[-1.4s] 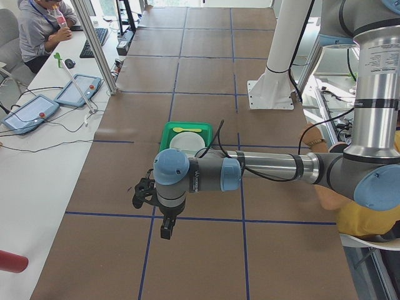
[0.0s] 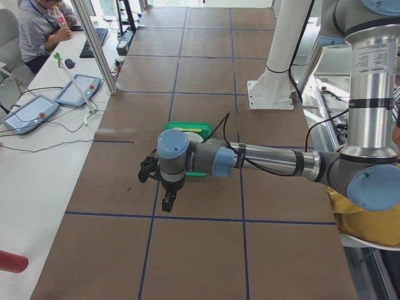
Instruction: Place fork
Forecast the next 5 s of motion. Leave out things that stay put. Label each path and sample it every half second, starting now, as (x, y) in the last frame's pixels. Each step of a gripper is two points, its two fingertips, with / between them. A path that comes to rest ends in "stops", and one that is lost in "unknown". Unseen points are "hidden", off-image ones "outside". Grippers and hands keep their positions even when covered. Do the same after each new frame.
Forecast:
pale green plastic fork: hidden hidden hidden (187, 151) (187, 151) (187, 151) (186, 152) (180, 156) (177, 162) (177, 167) (177, 168)
black robot gripper: (166, 211)/(169, 204) (171, 187)/(173, 181) (176, 163)/(177, 158) (179, 152)/(180, 147) (180, 154)/(180, 150) (181, 154)/(182, 151) (182, 153)/(182, 151) (177, 157)/(177, 155) (174, 163)/(174, 161) (171, 168)/(171, 166) (164, 167)/(164, 163)

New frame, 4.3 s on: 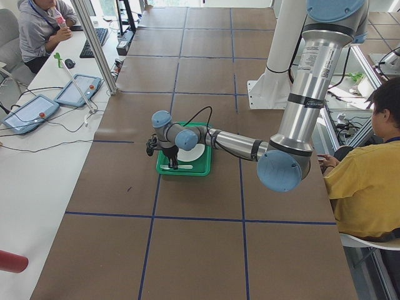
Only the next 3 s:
black robot gripper: (173, 169)/(173, 166) (166, 167)/(166, 164) (159, 166)/(160, 162) (158, 189)/(160, 183) (160, 219)/(162, 213) (163, 244)/(166, 237) (169, 249)/(172, 242)

